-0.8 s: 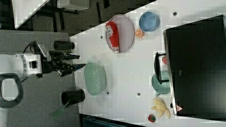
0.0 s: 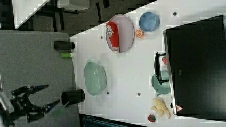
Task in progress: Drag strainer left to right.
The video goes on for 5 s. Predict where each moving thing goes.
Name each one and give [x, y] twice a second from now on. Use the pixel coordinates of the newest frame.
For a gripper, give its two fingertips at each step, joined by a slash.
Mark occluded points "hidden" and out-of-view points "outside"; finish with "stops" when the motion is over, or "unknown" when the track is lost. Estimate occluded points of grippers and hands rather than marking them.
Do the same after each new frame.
green oval strainer: [95, 79] [95, 79] [95, 79] [95, 79] [95, 79] [97, 79] [100, 79] [104, 78] [108, 78] [114, 77] [122, 77]
black robot gripper: [48, 86]/[59, 101] [68, 82]/[71, 95] [82, 80]/[82, 92] [91, 78]/[91, 91] [98, 76]/[100, 90] [98, 72]/[101, 86] [102, 70]/[104, 85] [106, 69]/[108, 85] [112, 69]/[113, 84] [119, 67]/[119, 84] [128, 66]/[128, 83]

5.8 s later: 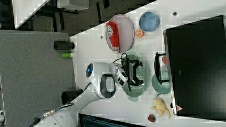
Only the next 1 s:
black robot gripper: [143, 65]/[144, 83] [125, 69]/[128, 85] [108, 73]/[113, 88]

